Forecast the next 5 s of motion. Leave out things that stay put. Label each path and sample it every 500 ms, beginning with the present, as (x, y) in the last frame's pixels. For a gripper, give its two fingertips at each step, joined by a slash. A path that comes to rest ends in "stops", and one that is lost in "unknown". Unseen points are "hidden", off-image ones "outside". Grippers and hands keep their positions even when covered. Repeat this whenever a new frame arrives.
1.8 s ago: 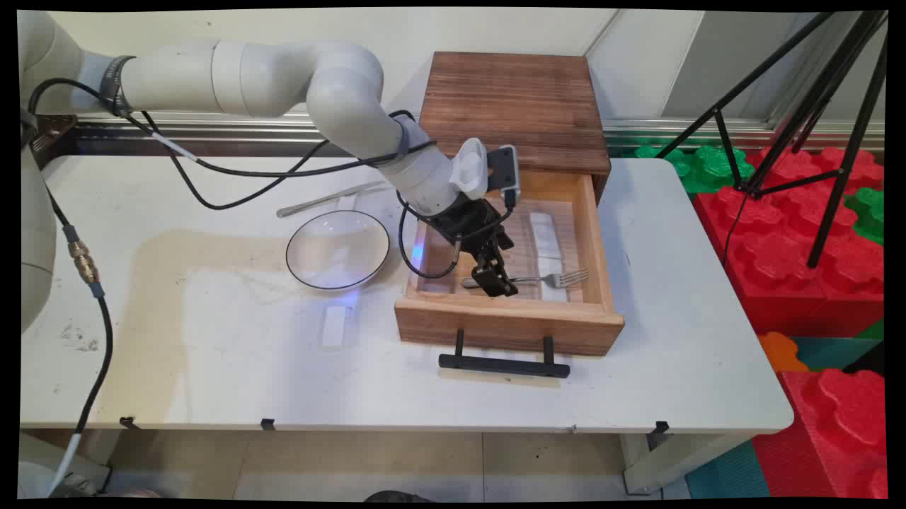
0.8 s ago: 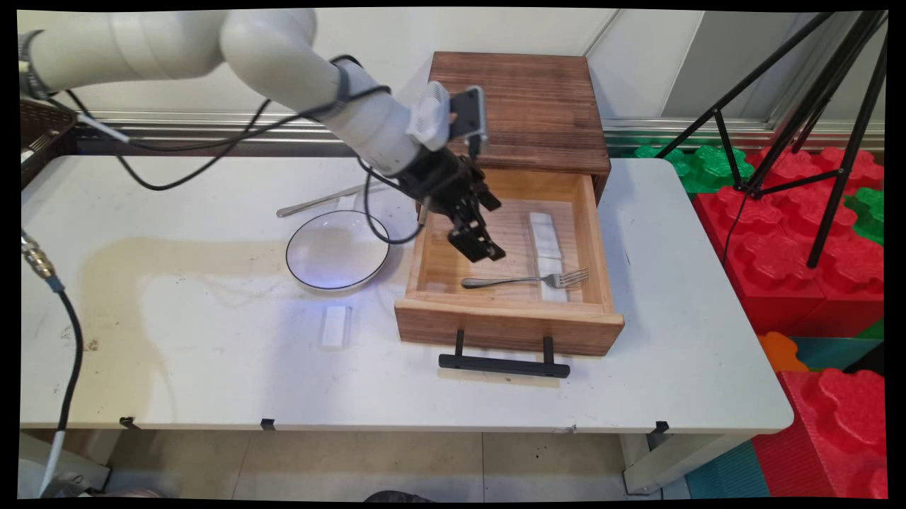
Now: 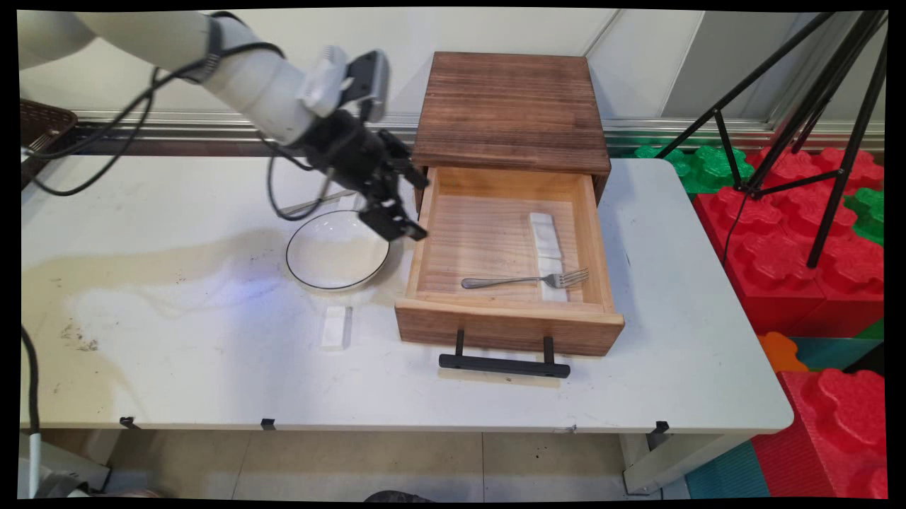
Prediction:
black robot gripper: (423, 235)/(425, 182) (371, 230)/(377, 179) (336, 215)/(339, 168) (314, 204)/(312, 163) (307, 203)/(300, 165) (303, 205)/(294, 169) (304, 209)/(295, 175) (310, 211)/(302, 179) (319, 212)/(312, 179) (322, 209)/(318, 189) (324, 204)/(321, 197)

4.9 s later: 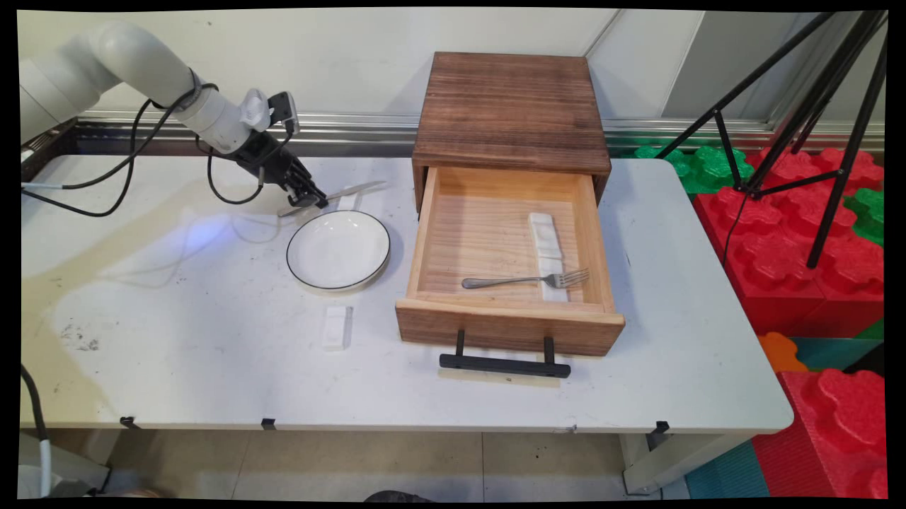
silver table knife: (330, 198) (330, 197) (330, 174) (331, 150) (338, 128) (388, 121) (436, 120) (469, 150) (502, 180) (520, 201) (521, 210)
black robot gripper: (324, 204)/(321, 197) (324, 204)/(321, 197) (324, 182)/(321, 175) (323, 159)/(321, 152) (329, 138)/(328, 131) (377, 132)/(377, 125) (423, 131)/(423, 124) (456, 160)/(456, 153) (489, 188)/(489, 181) (507, 208)/(507, 201) (508, 218)/(507, 211)

